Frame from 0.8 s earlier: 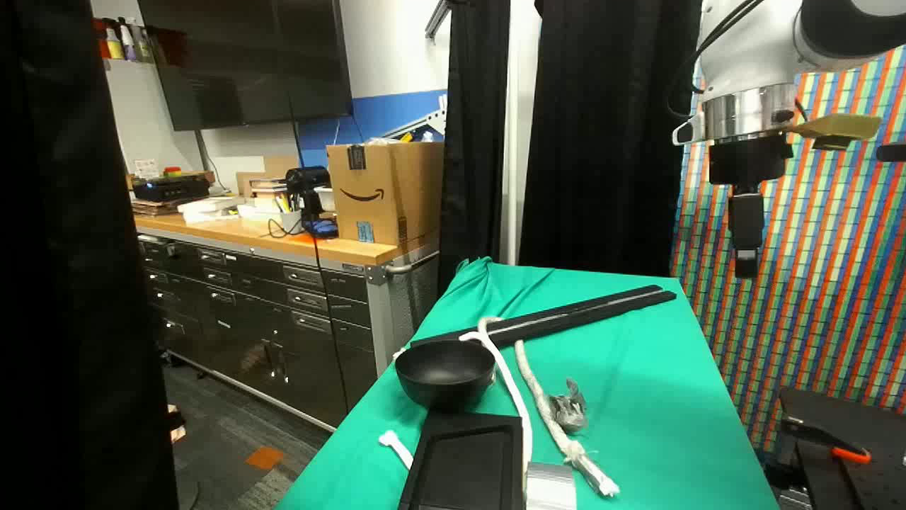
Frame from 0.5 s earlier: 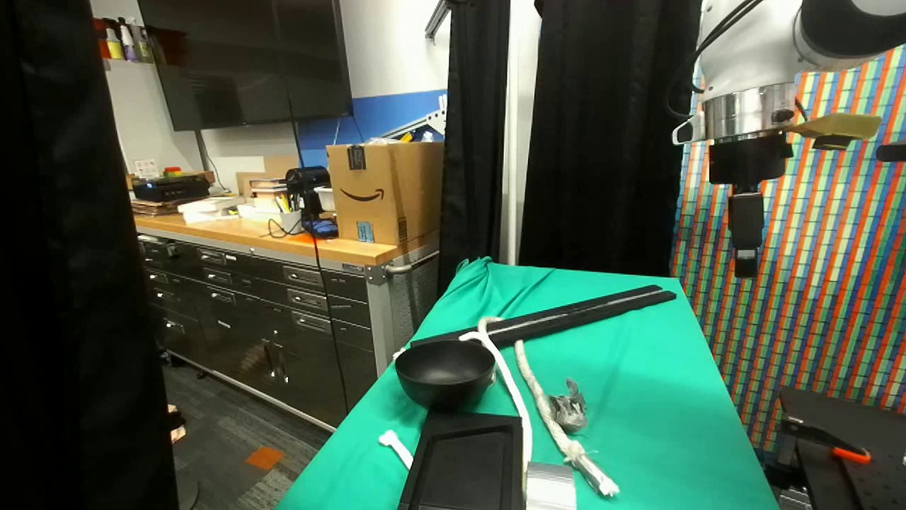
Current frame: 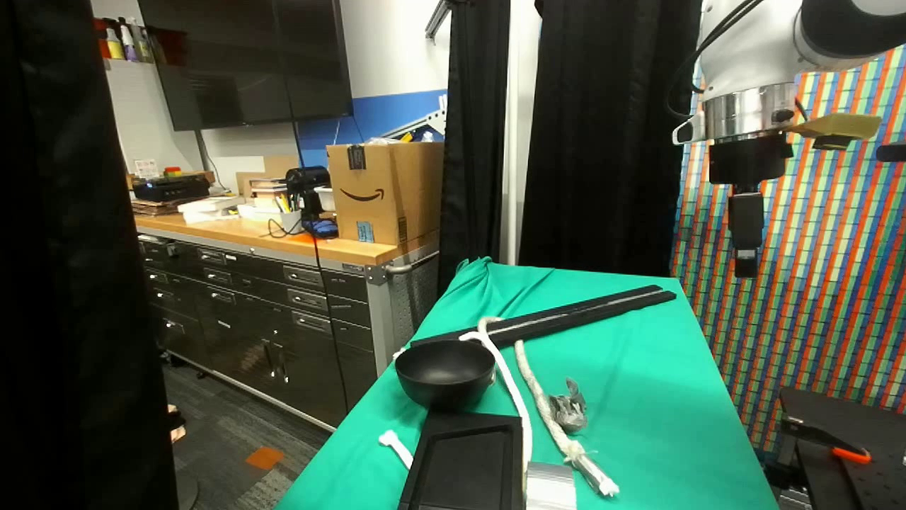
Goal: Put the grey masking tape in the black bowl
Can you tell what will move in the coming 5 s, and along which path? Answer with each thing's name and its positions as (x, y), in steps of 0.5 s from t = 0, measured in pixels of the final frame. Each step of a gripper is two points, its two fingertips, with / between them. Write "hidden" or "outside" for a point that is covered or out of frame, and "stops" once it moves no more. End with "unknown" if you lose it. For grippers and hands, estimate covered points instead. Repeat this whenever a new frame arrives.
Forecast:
gripper: (743, 259)/(745, 276) (746, 262)/(748, 280) (783, 274)/(779, 290) (794, 286)/(764, 306) (785, 309)/(722, 337) (762, 340)/(686, 376) (739, 346)/(669, 392) (667, 345)/(594, 382) (617, 380)/(540, 410) (603, 427)/(525, 460) (609, 468)/(533, 509)

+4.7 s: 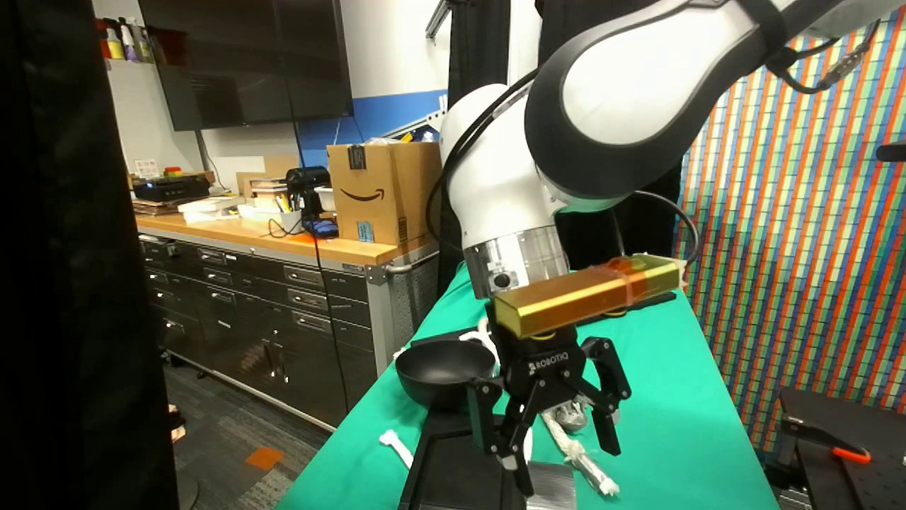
grey masking tape roll: (551, 507) (551, 507) (551, 507) (551, 507) (551, 507) (556, 508) (555, 509) (550, 459) (545, 391) (540, 320) (509, 302)
gripper: (606, 452)/(529, 489) (599, 469)/(524, 509) (575, 454)/(497, 482) (578, 460)/(498, 472) (605, 498)/(520, 509) outside outside (580, 470)/(532, 471) (591, 365)/(546, 366) (578, 309)/(538, 311) (533, 289)/(494, 289)

